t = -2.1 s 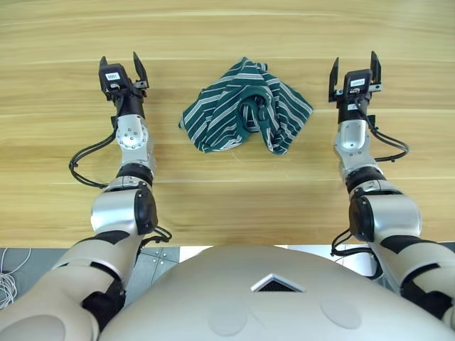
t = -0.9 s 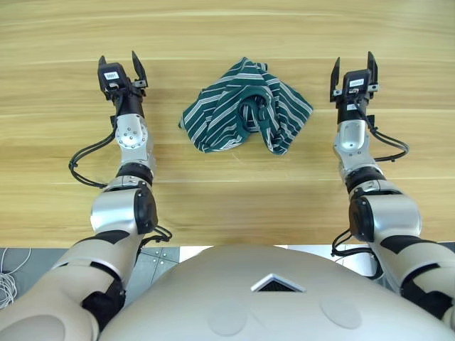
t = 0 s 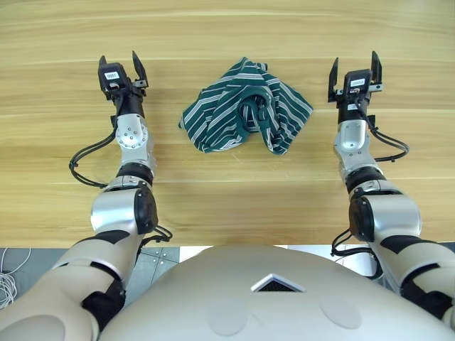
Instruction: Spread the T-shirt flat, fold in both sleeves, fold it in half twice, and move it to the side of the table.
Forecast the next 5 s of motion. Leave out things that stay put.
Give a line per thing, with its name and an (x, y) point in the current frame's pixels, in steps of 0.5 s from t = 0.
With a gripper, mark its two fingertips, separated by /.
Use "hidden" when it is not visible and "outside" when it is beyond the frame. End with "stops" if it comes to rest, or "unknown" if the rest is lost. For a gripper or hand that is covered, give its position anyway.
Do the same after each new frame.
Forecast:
green striped T-shirt: (246, 110) (246, 110) (246, 110) (246, 110) (247, 108) (248, 106) (254, 107) (273, 109) (245, 50) hidden (246, 78)
left gripper: (103, 55)/(133, 50) (193, 94)/(220, 124) (219, 149)/(229, 175) (200, 128)/(216, 151) (195, 123)/(206, 140) (190, 119)/(197, 128) (180, 114)/(183, 118) (151, 109)/(154, 114) outside outside (180, 125)/(182, 133)
right gripper: (338, 57)/(374, 51) (306, 105)/(343, 79) (267, 168)/(286, 142) (254, 161)/(272, 137) (269, 150)/(282, 134) (284, 139)/(292, 130) (318, 122)/(323, 120) (417, 90)/(424, 87) outside outside (315, 126)/(316, 120)

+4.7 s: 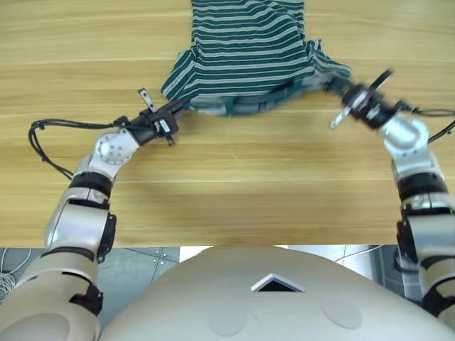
green striped T-shirt: (251, 53) (243, 94) (245, 94) (245, 94) (245, 94) (245, 94) (245, 94) (245, 93) (248, 92) (252, 91) (252, 91)
left gripper: (189, 98)/(191, 102) (173, 143)/(176, 153) (155, 146)/(178, 168) (155, 130)/(171, 152) (155, 115)/(164, 135) (155, 100)/(158, 119) (155, 105)/(157, 115) (155, 102)/(157, 106) (170, 96)/(173, 100) (206, 106)/(208, 109) (198, 100)/(203, 115)
right gripper: (325, 83)/(328, 79) (308, 154)/(308, 148) (317, 161)/(328, 146) (322, 144)/(334, 128) (326, 126)/(341, 110) (331, 109)/(347, 92) (331, 109)/(347, 93) (331, 110)/(348, 93) (331, 111)/(347, 94) (326, 110)/(340, 93) (324, 110)/(339, 93)

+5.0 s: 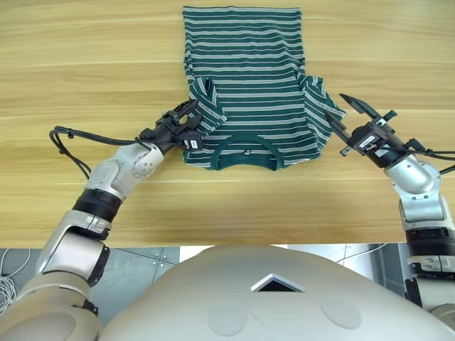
green striped T-shirt: (252, 91) (245, 98) (234, 109) (226, 118) (227, 120) (227, 120) stops
left gripper: (198, 100)/(203, 115) (193, 109)/(199, 126) (180, 122)/(187, 139) (170, 132)/(179, 148) (172, 128)/(183, 145) (169, 117)/(181, 137) (164, 110)/(182, 128) (159, 103)/(182, 119) (164, 102)/(187, 117) (167, 103)/(189, 119) (197, 128)/(210, 145)
right gripper: (324, 110)/(339, 93) (328, 104)/(345, 88) (327, 133)/(338, 118) (324, 152)/(330, 139) (320, 136)/(324, 125) (320, 126)/(321, 121) (311, 120)/(313, 116) (302, 114)/(304, 110) (284, 125)/(284, 121) (273, 138)/(278, 127) (287, 103)/(309, 79)

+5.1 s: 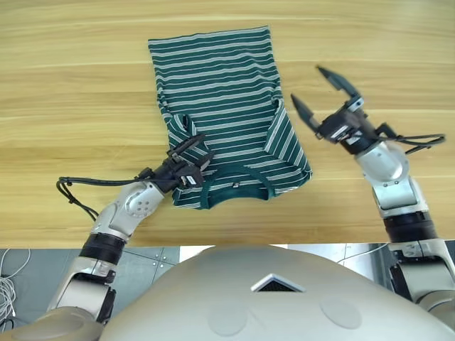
green striped T-shirt: (224, 119) (223, 120) (222, 120) (221, 121) (214, 125) (214, 121) (214, 119) (214, 119) (219, 126) (224, 134) (226, 136)
left gripper: (205, 134)/(215, 151) (204, 137)/(214, 154) (203, 139)/(213, 157) (202, 142)/(211, 159) (182, 114)/(198, 135) (109, 54)/(142, 74) (82, 51)/(116, 66) (92, 58)/(123, 71) (98, 77)/(125, 92) (100, 99)/(125, 116) (154, 161)/(162, 178)
right gripper: (291, 94)/(316, 66) (282, 94)/(303, 68) (274, 95)/(290, 71) (266, 95)/(277, 73) (276, 148)/(288, 125) (282, 139)/(294, 118) (304, 126)/(318, 103) (281, 141)/(289, 120) (279, 142)/(291, 119) (285, 137)/(306, 113) (320, 172)/(331, 151)

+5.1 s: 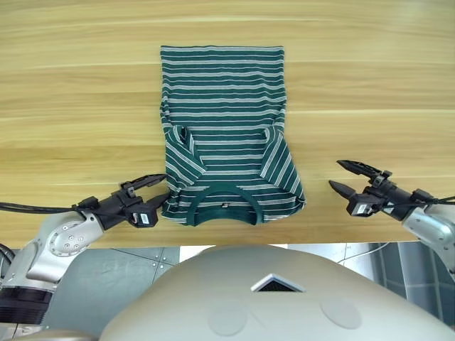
green striped T-shirt: (226, 136) (227, 137) (227, 137) (227, 138) (227, 139) (227, 141) (229, 145) (227, 117) (227, 97) (224, 88) (223, 85)
left gripper: (167, 175)/(171, 193) (153, 182)/(158, 200) (168, 192)/(168, 212) (176, 202)/(175, 215) (178, 206)/(178, 211) (180, 209)/(180, 214) (186, 211)/(186, 217) (179, 141)/(182, 146) (172, 81)/(176, 85) (165, 56)/(169, 60) (156, 46)/(167, 51)
right gripper: (328, 180)/(336, 161) (314, 191)/(320, 172) (309, 197)/(312, 178) (304, 200)/(306, 179) (299, 201)/(299, 183) (298, 201)/(298, 197) (303, 200)/(303, 196) (299, 146)/(301, 141) (292, 84)/(294, 79) (285, 59)/(288, 54) (277, 51)/(286, 40)

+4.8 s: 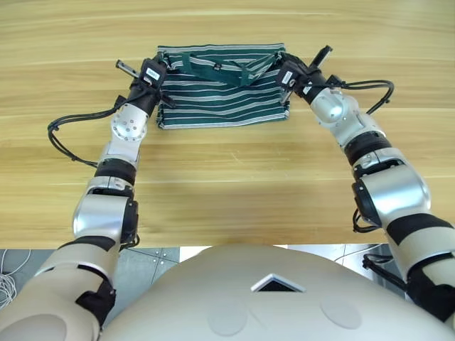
green striped T-shirt: (223, 86) (223, 83) (223, 83) (230, 91) (304, 133) (307, 134) (289, 131) (265, 132) (242, 145) (241, 144) (241, 142)
left gripper: (160, 53)/(164, 56) (151, 35)/(171, 44) (81, 22)/(109, 14) (70, 22)/(98, 12) (127, 1)/(160, 11) (239, 46)/(253, 74) (256, 67)/(262, 96) (245, 83)/(247, 108) (218, 104)/(223, 127) (204, 138)/(207, 161) (189, 171)/(192, 194)
right gripper: (279, 57)/(282, 53) (274, 43)/(291, 20) (214, 84)/(216, 62) (208, 108)/(200, 91) (340, 146)/(348, 124) (371, 24)/(416, 21) (364, 7)/(410, 0) (347, 22)/(384, 5) (328, 64)/(353, 38) (315, 118)/(330, 96) (302, 173)/(308, 153)

